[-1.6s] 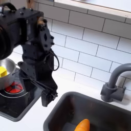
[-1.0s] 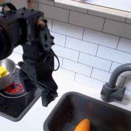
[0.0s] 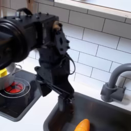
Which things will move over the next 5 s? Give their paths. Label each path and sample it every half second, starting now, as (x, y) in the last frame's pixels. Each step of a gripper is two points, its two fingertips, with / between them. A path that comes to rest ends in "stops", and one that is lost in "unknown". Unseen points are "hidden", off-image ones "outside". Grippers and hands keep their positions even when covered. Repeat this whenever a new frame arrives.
gripper: (49, 93)/(64, 104) (59, 96)/(74, 107) (60, 94)/(76, 106) (60, 94)/(75, 106) (60, 94)/(75, 106) (61, 96)/(78, 108) (52, 100)/(68, 112) (33, 85)/(47, 95) (18, 77)/(31, 86) (10, 69)/(23, 78) (2, 65)/(16, 73)

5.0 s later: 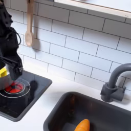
gripper: (2, 65)/(16, 73) (1, 68)/(16, 75) (4, 70)/(20, 74) (5, 64)/(22, 68) (0, 63)/(17, 68) outside/(6, 68) outside/(2, 65) outside/(1, 66) outside outside outside/(0, 71)

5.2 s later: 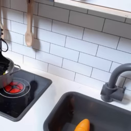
steel pot with two handles: (2, 73) (2, 73) (2, 73) (3, 74) (4, 75) (4, 75) stops
yellow block: (1, 72) (2, 72) (3, 72) (4, 72) (5, 73) (6, 73) (7, 73) (8, 73) stops
gripper: outside/(0, 71) outside outside (1, 66)/(4, 66) (1, 63)/(13, 66) (3, 63)/(18, 67) (5, 60)/(20, 65) (7, 61)/(22, 66) (11, 69)/(25, 75) (14, 72)/(23, 76) (18, 73)/(19, 74)

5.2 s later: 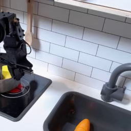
steel pot with two handles: (5, 76) (6, 76) (10, 78) (14, 79) (20, 80) (26, 82) (31, 85) (36, 87) (38, 88) stops
yellow block: (8, 73) (9, 74) (16, 76) (22, 78) (28, 80) (34, 82) (40, 85) (44, 88) (46, 89) (46, 89) (46, 88)
green block: hidden hidden (4, 78) (7, 79) (13, 79) (19, 81) (24, 84) (28, 86) (30, 87) stops
gripper: (19, 74)/(19, 74) (20, 74)/(20, 74) (27, 77)/(27, 78) (33, 81)/(33, 81) (40, 84)/(40, 84) (44, 86)/(44, 86) (50, 89)/(50, 89) (54, 92)/(54, 92) (55, 94)/(56, 94) (53, 93)/(59, 97) (50, 86)/(65, 94)

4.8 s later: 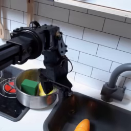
gripper: (51, 89)/(63, 96) (51, 81)/(65, 89) (51, 73)/(65, 81) (46, 72)/(61, 79) (42, 70)/(56, 77) (39, 69)/(54, 76) (39, 72)/(54, 79) (39, 75)/(53, 82) (42, 76)/(55, 83) (42, 76)/(55, 82) (42, 75)/(55, 82)

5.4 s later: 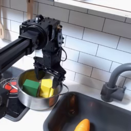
yellow block: (47, 88) (46, 88) (46, 88) (46, 87) (45, 86) (45, 82) (43, 75) (40, 69) (33, 68) (20, 72) (12, 72)
gripper: (42, 75)/(55, 82) (41, 77)/(54, 84) (37, 82)/(50, 88) (39, 84)/(49, 89) (39, 82)/(49, 87) (40, 77)/(50, 82) (39, 70)/(50, 75) (35, 64)/(46, 68) (27, 63)/(40, 67) (13, 69)/(27, 73) (6, 68)/(20, 72)

